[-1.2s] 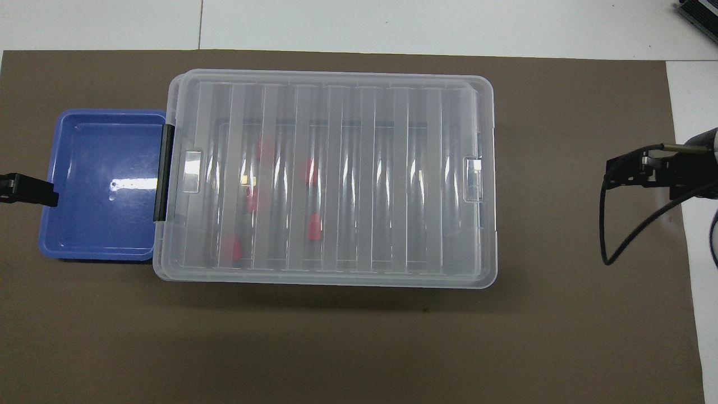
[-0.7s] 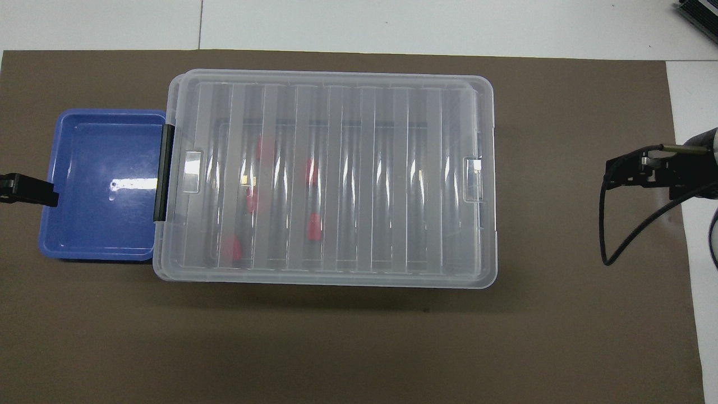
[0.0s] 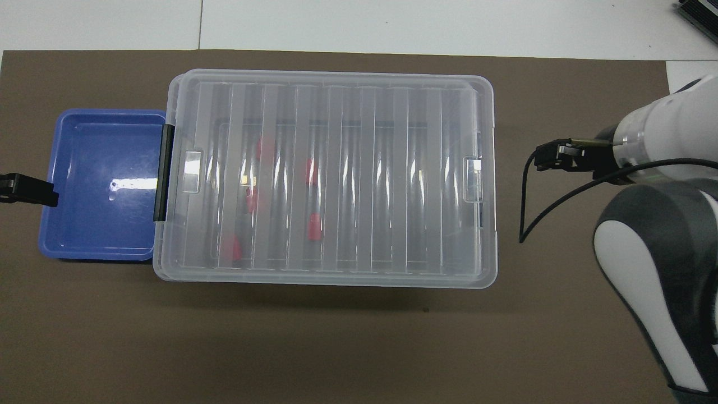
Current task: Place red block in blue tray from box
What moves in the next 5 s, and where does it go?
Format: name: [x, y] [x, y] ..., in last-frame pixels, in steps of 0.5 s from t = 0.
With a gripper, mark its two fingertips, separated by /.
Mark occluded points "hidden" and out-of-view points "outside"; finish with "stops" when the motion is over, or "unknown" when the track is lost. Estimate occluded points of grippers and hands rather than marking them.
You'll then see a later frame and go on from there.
clear plastic box lid: [330, 177] [330, 177] [343, 178] [376, 179] [433, 180] [451, 180] stops
red block: [255, 201] [255, 201] [255, 201] [255, 201] [255, 201] [255, 201] [255, 201] [255, 201] [256, 202] [257, 204] [209, 200]
robot's left gripper: [50, 199]/outside [50, 199]/outside [50, 199]/outside [50, 199]/outside [62, 197]/[2, 196] [192, 164]/[140, 184] [262, 162]/[218, 178] [273, 180]/[234, 191] [271, 196]/[238, 206] [262, 202]/[249, 207] [220, 194]/[204, 202]
robot's right gripper: [568, 169]/[520, 161] [519, 186]/[476, 178] [533, 203]/[492, 197] [575, 199]/[534, 198] [634, 197]/[590, 201] [647, 198]/[603, 202] [658, 190]/[611, 195] [695, 183]/[639, 184] [655, 189]/[595, 182] [670, 188]/[607, 178] [678, 191]/[619, 180]

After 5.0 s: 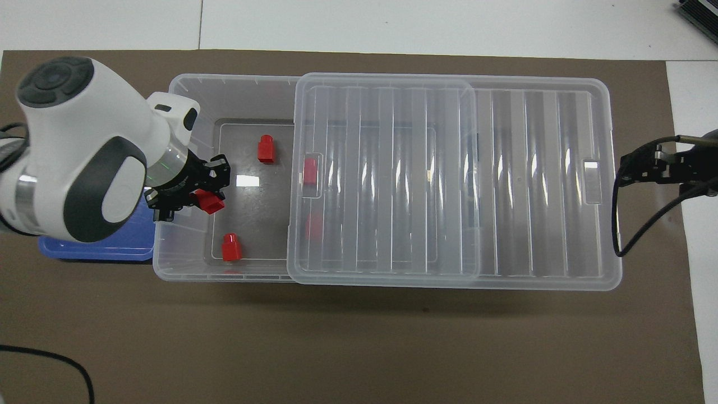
clear plastic box lid: [454, 180] [454, 180] [454, 180] [454, 180] [429, 179] [395, 178] [351, 178] [331, 177] stops
red block: [208, 200] [132, 195] [84, 189] [73, 186] [88, 189] [104, 193] stops
robot's left gripper: [218, 194]/[202, 202] [142, 188]/[123, 195] [99, 184]/[81, 186] [80, 184]/[63, 186] [92, 186]/[77, 188] [112, 193]/[97, 195] [113, 194]/[98, 196] [115, 194]/[98, 196] [121, 189]/[81, 193] [86, 179]/[39, 183] [115, 182]/[58, 187]
robot's right gripper: [678, 191]/[620, 180] [662, 180]/[647, 176] [641, 181]/[640, 181] [625, 186]/[624, 186] [604, 184]/[604, 184] [557, 182]/[556, 182] [513, 189]/[512, 189] [494, 191]/[493, 191] [498, 187]/[497, 187] [569, 187]/[539, 183] [658, 180]/[600, 171]

